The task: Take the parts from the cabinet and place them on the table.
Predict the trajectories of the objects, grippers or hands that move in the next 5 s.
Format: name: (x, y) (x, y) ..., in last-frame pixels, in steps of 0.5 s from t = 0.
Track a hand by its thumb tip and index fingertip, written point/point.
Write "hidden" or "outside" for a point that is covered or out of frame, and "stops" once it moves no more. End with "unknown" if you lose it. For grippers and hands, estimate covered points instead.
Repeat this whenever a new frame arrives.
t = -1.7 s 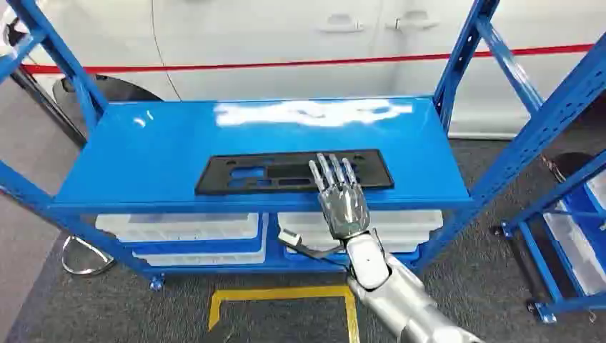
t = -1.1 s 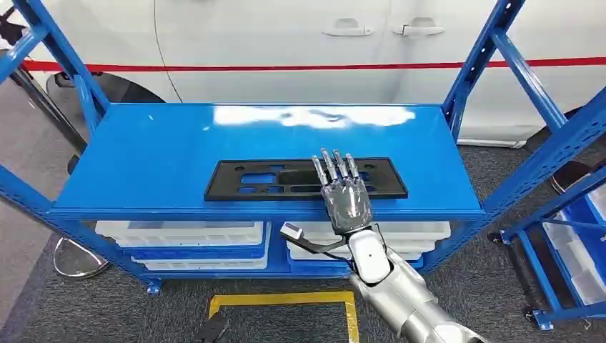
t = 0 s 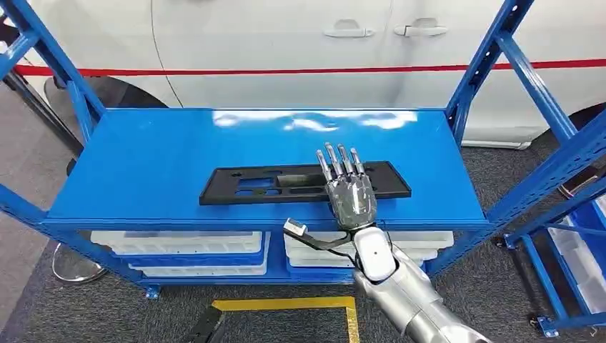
black plastic plate bracket: (305, 183) (305, 183) (305, 184) (305, 185) (291, 181) (278, 177) (267, 173) (265, 174) (259, 184) (250, 201) (245, 208)
right robot hand: (329, 193)/(318, 150) (331, 193)/(322, 158) (333, 193)/(326, 166) (335, 193)/(329, 174) (312, 186)/(295, 155) (289, 178)/(260, 136) (270, 171)/(231, 121) (266, 171)/(227, 121) (264, 176)/(226, 127) (261, 188)/(224, 139) (256, 196)/(218, 150)

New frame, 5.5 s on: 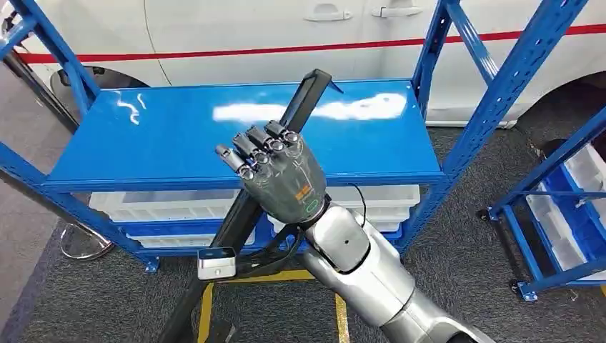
black plastic plate bracket: (244, 208) (244, 206) (244, 200) (244, 198) (241, 197) (239, 196) stops
right robot hand: (256, 196)/(218, 150) (256, 193)/(218, 147) (254, 186)/(215, 139) (253, 183)/(213, 136) (250, 182)/(210, 135) (247, 181)/(207, 135) stops

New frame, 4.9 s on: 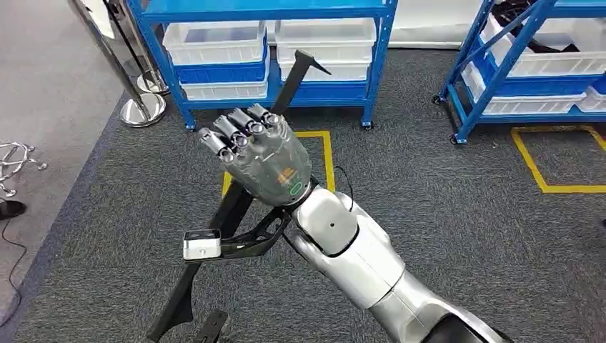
black plastic plate bracket: (235, 194) (246, 189) (244, 200) (247, 203) (249, 198) (241, 193) (238, 194) (239, 195) (245, 197) stops
right robot hand: (241, 179)/(201, 134) (256, 176)/(218, 130) (252, 178)/(212, 133) (254, 181)/(212, 138) (256, 182)/(212, 138) (247, 180)/(201, 135) (245, 181)/(198, 136) (245, 182)/(197, 138) (251, 184)/(204, 140) stops
standing person's hand: outside outside outside outside outside outside outside (526, 156)/(530, 166) (474, 143)/(480, 152) (413, 118)/(419, 126) (369, 106)/(375, 113)

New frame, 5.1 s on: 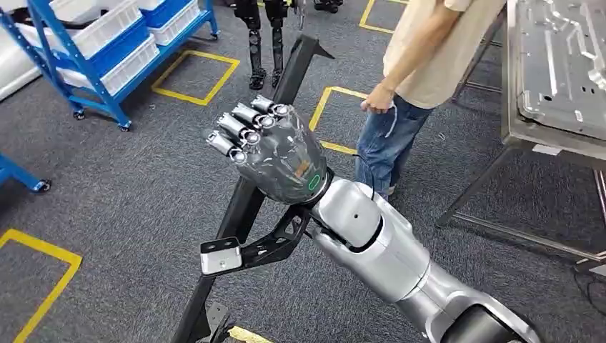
black plastic plate bracket: (247, 192) (245, 190) (246, 190) (248, 189) (249, 188) (252, 188) (256, 188) (263, 185) (268, 184) (273, 183) (280, 180)
right robot hand: (253, 179)/(206, 135) (250, 176)/(202, 132) (252, 177)/(205, 134) (253, 176)/(207, 133) (255, 176)/(209, 132) (259, 173)/(214, 129) (266, 170)/(222, 125) (275, 167)/(233, 124) (282, 164)/(241, 121) (289, 162)/(250, 118) (297, 158)/(259, 115)
standing person's hand: (362, 104)/(367, 111) (306, 102)/(312, 109) (268, 98)/(273, 105) (221, 107)/(226, 113) (173, 116)/(180, 121) (123, 132)/(130, 137) (67, 158)/(76, 162) (15, 194)/(26, 195) outside outside outside

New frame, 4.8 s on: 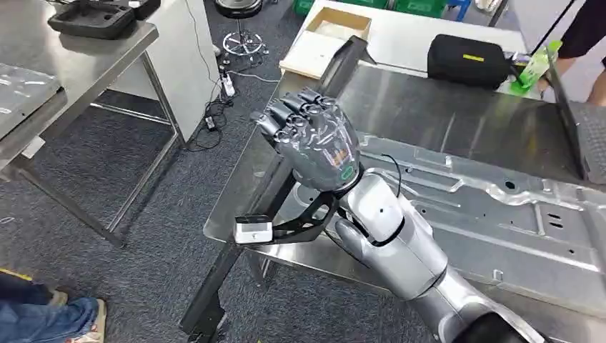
black plastic plate bracket: (276, 183) (285, 177) (295, 172) (380, 128) (438, 109) (442, 119) (432, 137) (423, 162) (436, 169) (445, 158) (450, 160)
right robot hand: (294, 160)/(255, 117) (301, 155)/(266, 114) (312, 150)/(281, 109) (403, 111)/(391, 67) (461, 94)/(458, 50) (475, 104)/(471, 62) (472, 122)/(467, 85) (448, 134)/(458, 110) (445, 126)/(476, 119) (464, 121)/(491, 112) (471, 124)/(493, 106)

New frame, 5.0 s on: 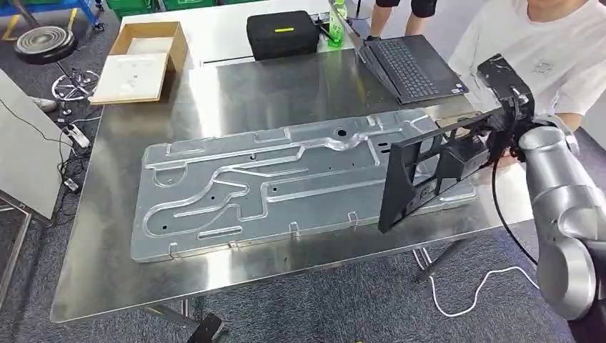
black plastic plate bracket: (450, 160) (417, 142) (396, 162) (389, 163) (403, 164) (433, 172) (470, 183) (505, 213) (538, 248) (560, 302) (577, 335)
right robot hand: (471, 124)/(493, 106) (466, 90)/(498, 46) (473, 73)/(508, 31) (448, 94)/(480, 17) (388, 134)/(412, 36) (353, 166)/(384, 70) (352, 175)/(386, 84) (356, 173)/(390, 83) (360, 171)/(393, 82) stops
standing person's hand: outside outside outside outside outside outside outside outside (26, 217)/(21, 226) (73, 182)/(68, 191) (111, 154)/(106, 164)
seated person's hand: (489, 151)/(481, 164) (481, 153)/(472, 170) (480, 145)/(470, 155) (456, 142)/(447, 152) outside outside outside outside outside outside outside

